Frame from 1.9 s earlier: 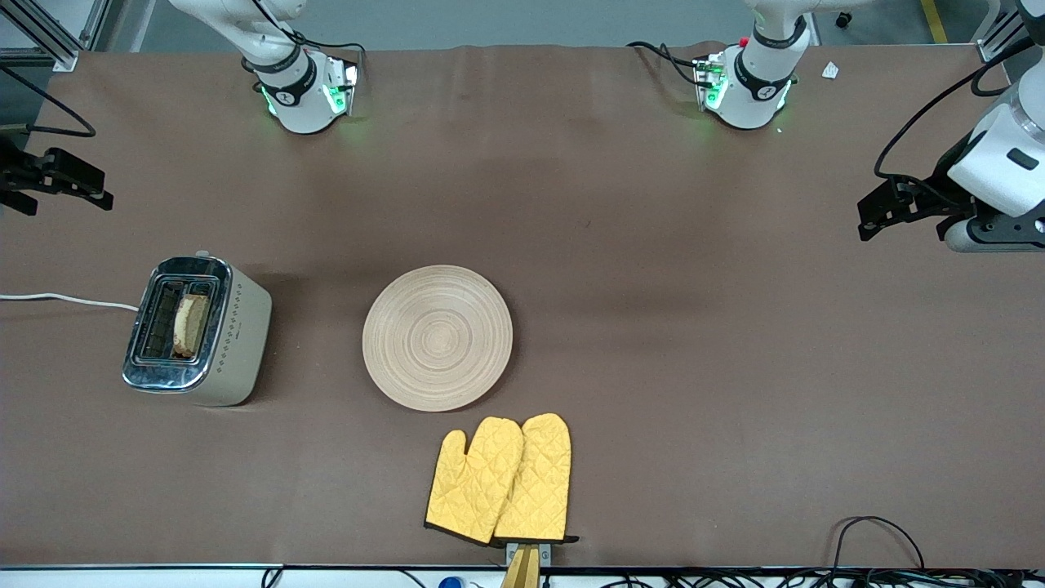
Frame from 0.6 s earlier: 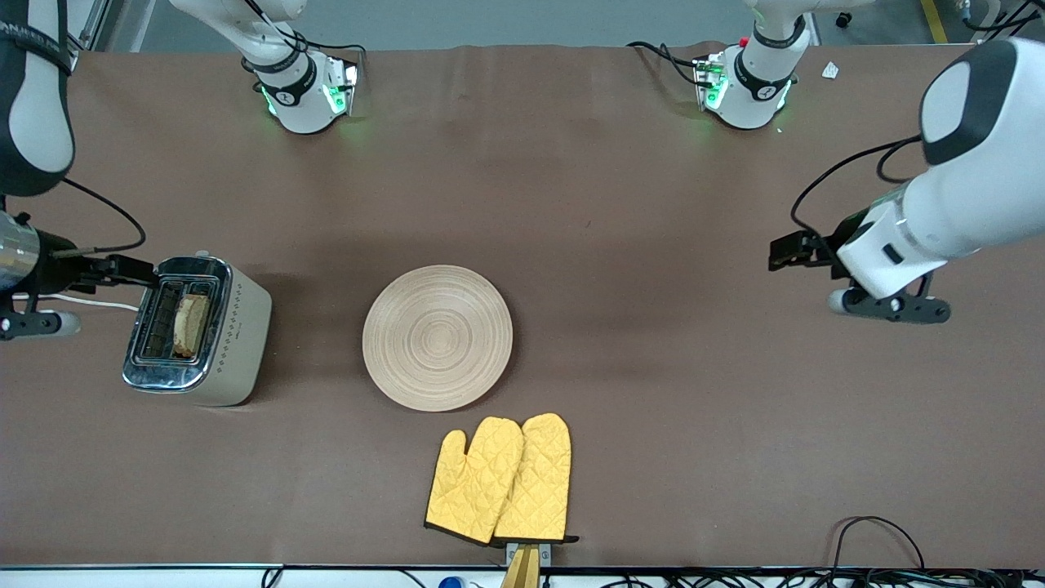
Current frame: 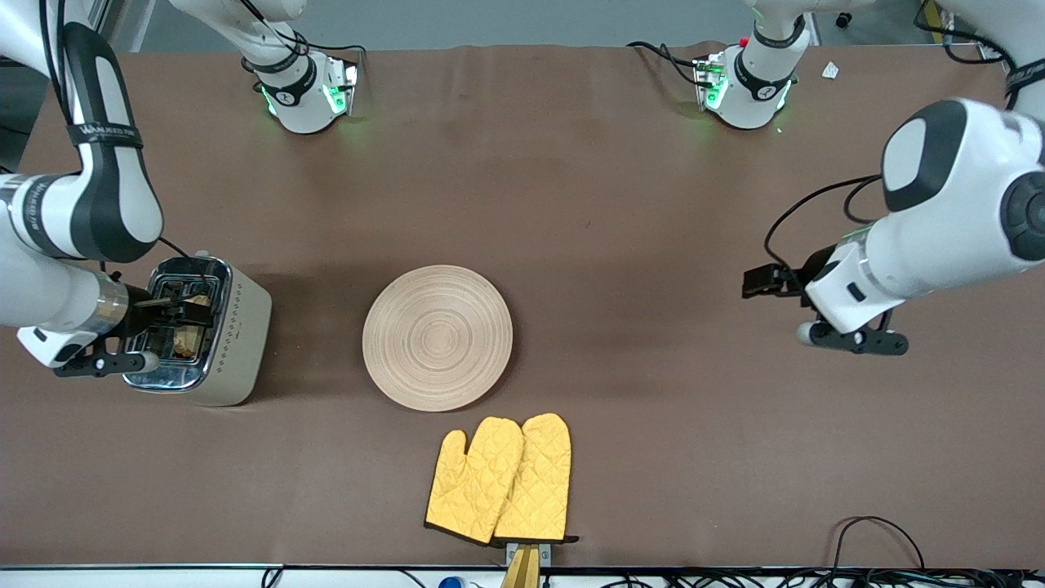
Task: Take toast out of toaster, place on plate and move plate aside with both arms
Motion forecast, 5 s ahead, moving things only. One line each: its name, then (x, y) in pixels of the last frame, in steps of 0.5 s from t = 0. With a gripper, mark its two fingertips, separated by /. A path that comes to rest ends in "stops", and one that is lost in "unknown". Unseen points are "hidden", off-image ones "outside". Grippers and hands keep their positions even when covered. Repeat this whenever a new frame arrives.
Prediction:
slice of toast: (193, 325) (192, 325) (172, 323) (208, 314) (335, 317) (400, 325) (431, 332) (438, 334) (424, 333) stops
robot's left gripper: (746, 292)/(800, 300) (726, 322)/(774, 328) (724, 335)/(772, 340) (728, 339)/(775, 343) (728, 339)/(776, 344) (728, 340)/(776, 344) (727, 339)/(775, 344) (724, 340)/(772, 344) (682, 335)/(723, 338) (616, 336)/(652, 338) (560, 334)/(595, 336)
robot's right gripper: (156, 326)/(207, 322) (184, 324)/(213, 322) (169, 324)/(175, 324) (168, 303)/(174, 302) (322, 310)/(328, 311) (474, 312)/(479, 312) (454, 326)/(458, 326) (418, 333)/(422, 332) (395, 330)/(399, 329) (367, 336)/(386, 330) (326, 336)/(362, 324)

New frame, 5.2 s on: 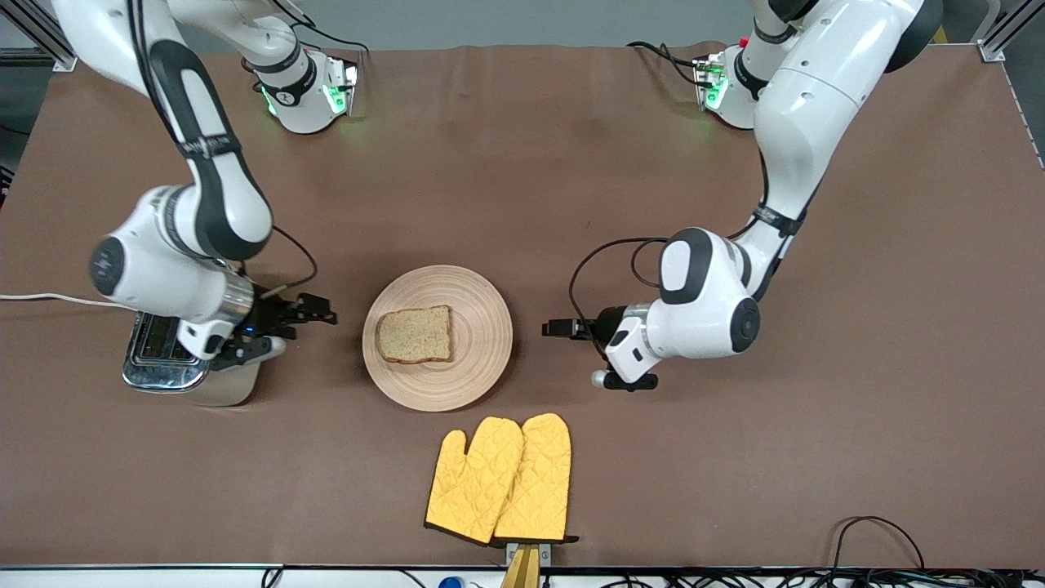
slice of toast: (415, 335) (415, 335) (415, 335) (413, 335) (420, 337) (444, 341) (592, 344) (712, 336) (746, 325) stops
round wooden plate: (438, 338) (438, 338) (438, 338) (436, 338) (442, 341) (467, 348) (620, 349) (741, 340) (775, 329) stops
robot's left gripper: (543, 330)/(578, 333) (508, 325)/(541, 332) (488, 323)/(521, 330) (474, 320)/(504, 328) (486, 330)/(492, 332) (522, 347)/(526, 349) (687, 352)/(688, 353) (803, 340)/(804, 341) (834, 326)/(835, 327) (839, 331)/(842, 337) (882, 335)/(896, 350)
robot's right gripper: (291, 333)/(329, 319) (140, 287)/(191, 270) (30, 253)/(93, 250) (46, 247)/(111, 250) (70, 233)/(136, 237) (59, 232)/(126, 237) (56, 234)/(124, 236) stops

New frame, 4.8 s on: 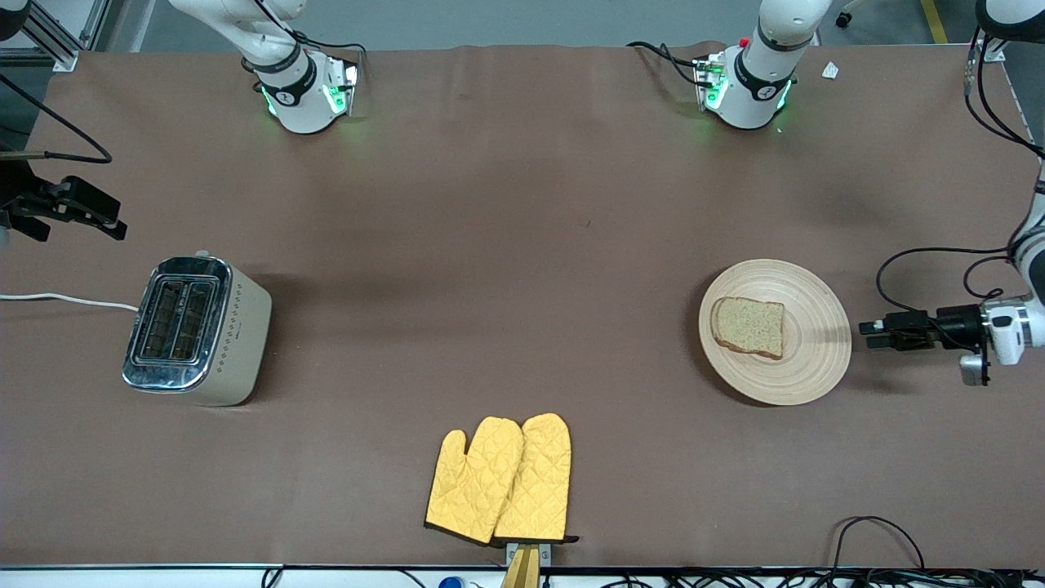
robot's left gripper: (860, 330)/(866, 342) (897, 342)/(924, 364) (865, 332)/(917, 358) (861, 279)/(931, 302) (891, 270)/(965, 290) (911, 253)/(983, 267) (905, 220)/(978, 232) (883, 215)/(953, 218) stops

